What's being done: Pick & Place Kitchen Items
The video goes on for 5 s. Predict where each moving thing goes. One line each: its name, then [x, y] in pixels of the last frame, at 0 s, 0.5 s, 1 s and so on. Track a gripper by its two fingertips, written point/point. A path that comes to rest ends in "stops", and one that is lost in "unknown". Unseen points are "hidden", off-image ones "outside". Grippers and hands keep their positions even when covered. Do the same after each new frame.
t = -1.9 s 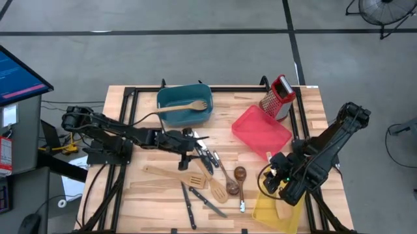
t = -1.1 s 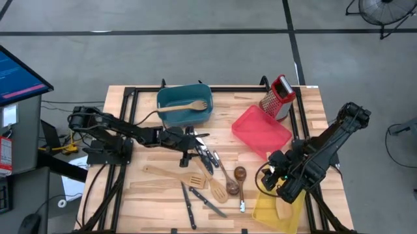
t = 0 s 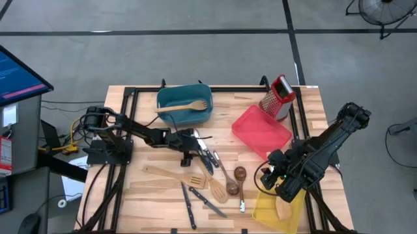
black knife: [204, 157] [204, 159] [204, 161] [205, 162] [205, 162] [205, 163] [206, 162] [205, 155] [197, 148] [179, 138] [155, 134]
dark wooden perforated spoon: [227, 175] [227, 175] [227, 175] [227, 175] [227, 175] [227, 175] [227, 174] [231, 165] [234, 159] stops
dark wooden ladle spoon: [241, 187] [241, 187] [241, 187] [241, 187] [241, 187] [241, 187] [242, 187] [248, 182] [251, 179] stops
robot's left gripper: [201, 148]/[200, 155] [200, 150]/[200, 158] [200, 153]/[198, 161] [201, 151]/[199, 158] [201, 153]/[199, 161] [202, 156]/[199, 163] [201, 157]/[200, 162] [200, 155]/[200, 158] [204, 148]/[204, 151] [190, 133]/[189, 137] [153, 137]/[150, 140]

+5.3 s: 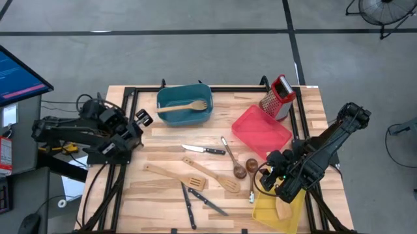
black knife: [136, 135] [154, 131] [206, 114] [207, 110] [208, 109] [208, 109] [209, 109] [210, 108] [210, 108] [210, 109] [262, 112]
robot's left gripper: [137, 144]/[134, 148] [162, 137]/[159, 140] [201, 118]/[202, 122] [203, 113]/[204, 116] [203, 113]/[204, 116] [203, 113]/[204, 116] [205, 114]/[206, 117] [205, 113]/[206, 116] [205, 113]/[206, 116] [205, 115]/[207, 118] [204, 119]/[205, 126]
robot's right gripper: [259, 170]/[266, 163] [257, 166]/[263, 159] [235, 158]/[241, 148] [221, 129]/[229, 120] [216, 114]/[223, 107] [213, 106]/[220, 98] [214, 103]/[221, 96] [205, 109]/[212, 101] [209, 104]/[212, 100] [213, 101]/[213, 101] [258, 103]/[259, 103]

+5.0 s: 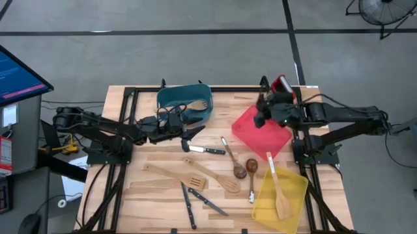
black knife: [262, 112] [264, 122] [265, 130] [263, 132] [258, 133] [257, 134] stops
robot's left gripper: [204, 119]/[205, 126] [203, 121]/[204, 127] [203, 122]/[204, 128] [203, 122]/[204, 128] [203, 122]/[204, 128] [203, 122]/[204, 128] [203, 122]/[204, 128] [203, 123]/[205, 129] [203, 127]/[204, 135] [202, 133]/[203, 145] [208, 144]/[207, 156]
robot's right gripper: [258, 103]/[259, 103] [260, 118]/[261, 118] [258, 123]/[259, 122] [255, 126]/[256, 125] [251, 128]/[252, 126] [249, 129]/[250, 127] [249, 131]/[250, 129] [249, 132]/[251, 130] [247, 134]/[250, 130] [242, 134]/[247, 126] [241, 132]/[246, 124]

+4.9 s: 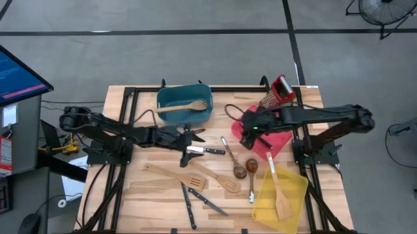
silver-bladed knife with black handle: [204, 150] [204, 150] [204, 150] [203, 144] [202, 138] [201, 131] [150, 131] [134, 132] [169, 123] [191, 119] [192, 119]
robot's left gripper: [205, 143]/[205, 155] [214, 146]/[213, 158] [212, 147]/[211, 158] [211, 148]/[211, 152] [210, 148]/[210, 149] [205, 130]/[205, 132] [162, 136]/[161, 138] [131, 157]/[128, 160] [185, 123]/[185, 126] [193, 119]/[195, 121] [192, 118]/[194, 120]
robot's right gripper: [241, 133]/[245, 125] [242, 134]/[247, 126] [242, 137]/[246, 128] [242, 137]/[246, 128] [242, 136]/[246, 128] [241, 136]/[245, 128] [240, 136]/[244, 128] [239, 136]/[243, 128] [236, 139]/[239, 131] [230, 141]/[234, 132] [221, 136]/[226, 128]

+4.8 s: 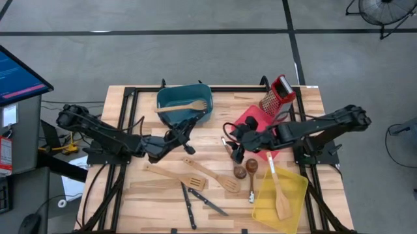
silver-bladed knife with black handle: [193, 122] [192, 116] [194, 118] [194, 117] [196, 115] [197, 115] [199, 116] [200, 117] [211, 114] [234, 113] [251, 119]
robot's left gripper: [194, 120]/[195, 122] [195, 117]/[196, 119] [195, 117]/[197, 119] [195, 116]/[197, 118] [197, 114]/[199, 116] [198, 112]/[200, 114] [201, 113]/[203, 115] [203, 114]/[204, 116] [201, 112]/[205, 119] [196, 113]/[203, 122] [197, 114]/[204, 123]
robot's right gripper: [226, 142]/[230, 133] [210, 127]/[215, 119] [202, 122]/[209, 110] [200, 113]/[206, 102] [200, 108]/[207, 97] [201, 106]/[208, 96] [202, 103]/[207, 96] [204, 103]/[205, 100] [208, 101]/[210, 99] [239, 98]/[241, 95] [255, 104]/[257, 102]

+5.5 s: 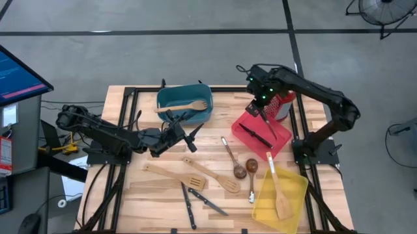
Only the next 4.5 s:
silver-bladed knife with black handle: [268, 124] [266, 125] [265, 125] [264, 126] [264, 128] [264, 128] [262, 130] [262, 133] stops
robot's left gripper: [197, 114]/[204, 123] [197, 115]/[203, 124] [197, 115]/[203, 124] [197, 115]/[203, 124] [198, 116]/[203, 124] [198, 115]/[203, 124] [197, 115]/[203, 124] [198, 117]/[204, 125] [202, 146]/[201, 156] [183, 160]/[182, 169]
robot's right gripper: [254, 109]/[255, 107] [249, 114]/[251, 112] [249, 111]/[250, 110] [248, 109]/[249, 108] [250, 115]/[252, 113] [249, 115]/[250, 113] [247, 114]/[249, 112] [247, 114]/[251, 109] [244, 109]/[247, 103] [247, 126]/[248, 117]

